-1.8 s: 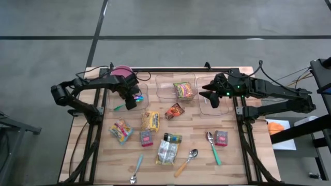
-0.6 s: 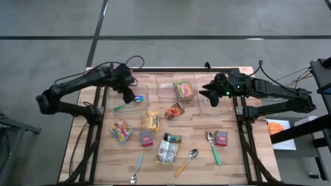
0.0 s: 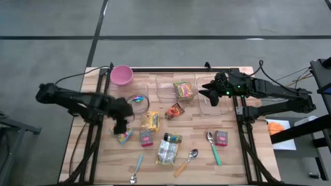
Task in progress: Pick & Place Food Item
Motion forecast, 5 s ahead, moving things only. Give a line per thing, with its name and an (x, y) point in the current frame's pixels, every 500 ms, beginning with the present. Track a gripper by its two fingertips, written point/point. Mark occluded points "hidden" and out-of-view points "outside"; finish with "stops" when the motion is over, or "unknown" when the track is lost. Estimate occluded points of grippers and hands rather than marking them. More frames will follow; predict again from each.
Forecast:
blue zip bag of snacks: (122, 131) (122, 131) (122, 131) (122, 131) (122, 130) (122, 130) (126, 131) (134, 125) (147, 110) (152, 94) (155, 92)
robot's left gripper: (129, 117)/(129, 124) (130, 126)/(128, 133) (129, 128)/(128, 134) (133, 124)/(132, 130) (131, 127)/(129, 132) (130, 131)/(130, 131) (130, 130)/(130, 130) (135, 125)/(135, 125) (149, 103)/(149, 103) (153, 87)/(153, 87) (154, 85)/(154, 85)
robot's right gripper: (198, 92)/(201, 87) (198, 95)/(201, 90) (198, 97)/(201, 92) (198, 98)/(201, 93) (198, 98)/(201, 93) (198, 98)/(201, 93) (198, 98)/(201, 93) (198, 98)/(201, 93) (192, 96)/(195, 92) (174, 94)/(178, 90) (158, 94)/(163, 89)

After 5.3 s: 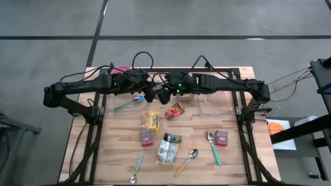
blue zip bag of snacks: (156, 91) (155, 94) (155, 95) (155, 96) (156, 96) (159, 92) (164, 86) (168, 82) (168, 84) (167, 87) (168, 87)
robot's left gripper: (155, 84)/(155, 84) (153, 85)/(153, 85) (156, 88)/(156, 88) (156, 89)/(156, 89) (157, 89)/(157, 89) (155, 84)/(157, 87) (146, 75)/(151, 81) (136, 81)/(139, 87) (135, 87)/(137, 93) stops
robot's right gripper: (157, 91)/(162, 87) (161, 92)/(166, 87) (159, 91)/(163, 86) (158, 93)/(161, 87) (160, 90)/(160, 89) (161, 90)/(161, 90) (165, 84)/(165, 84) (177, 77)/(177, 77) (174, 82)/(174, 82) (168, 84)/(168, 84) (170, 84)/(170, 84)

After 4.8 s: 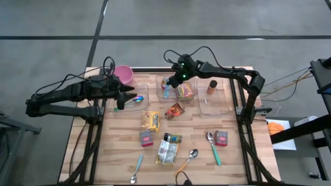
blue zip bag of snacks: (167, 87) (169, 88) (171, 90) stops
robot's right gripper: (167, 84)/(167, 84) (171, 85)/(171, 85) (177, 86)/(177, 86) (178, 87)/(178, 87) (177, 88)/(178, 87) (177, 89)/(180, 86) (180, 85)/(183, 82) (183, 97)/(185, 91) (183, 106)/(187, 102) (184, 118)/(184, 112) (183, 117)/(182, 112)

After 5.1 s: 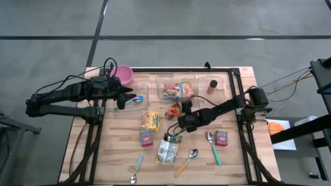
red-orange snack packet: (174, 111) (174, 111) (174, 111) (174, 111) (174, 111) (177, 112) (179, 117) stops
robot's left gripper: (133, 90)/(136, 95) (133, 91)/(136, 96) (133, 91)/(136, 96) (133, 91)/(136, 96) (133, 91)/(136, 96) (133, 90)/(136, 96) (133, 90)/(136, 96) (136, 94)/(139, 99) (155, 106)/(155, 107) (163, 111)/(164, 111) (167, 116)/(167, 116)
robot's right gripper: (183, 116)/(182, 110) (183, 114)/(182, 109) (182, 112)/(181, 107) (182, 111)/(181, 109) (181, 111)/(181, 111) (182, 112)/(182, 112) (186, 115)/(186, 115) (187, 121)/(187, 121) (189, 124)/(189, 118) (187, 124)/(187, 116) (187, 125)/(184, 118)

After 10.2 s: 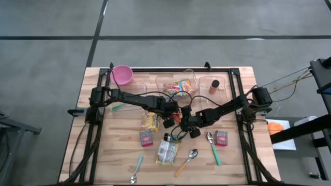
red-orange snack packet: (177, 116) (177, 116) (180, 116) (183, 116) (184, 116) (192, 110) (202, 100) (213, 91) (211, 92) (206, 89) (203, 90)
robot's left gripper: (168, 114)/(168, 114) (169, 115)/(169, 115) (169, 116)/(169, 116) (168, 116)/(168, 117) (167, 106)/(168, 107) (151, 92)/(152, 93) (141, 89)/(142, 90) (140, 92)/(141, 93) (144, 91)/(145, 92) (145, 87)/(146, 88) (143, 90)/(143, 92)
robot's right gripper: (185, 124)/(182, 118) (185, 123)/(183, 119) (184, 122)/(184, 122) (186, 124)/(186, 124) (184, 121)/(184, 121) (189, 108)/(189, 108) (213, 95)/(213, 95) (212, 89)/(212, 88) (209, 90)/(209, 90) (206, 87)/(206, 87) (205, 88)/(205, 88)

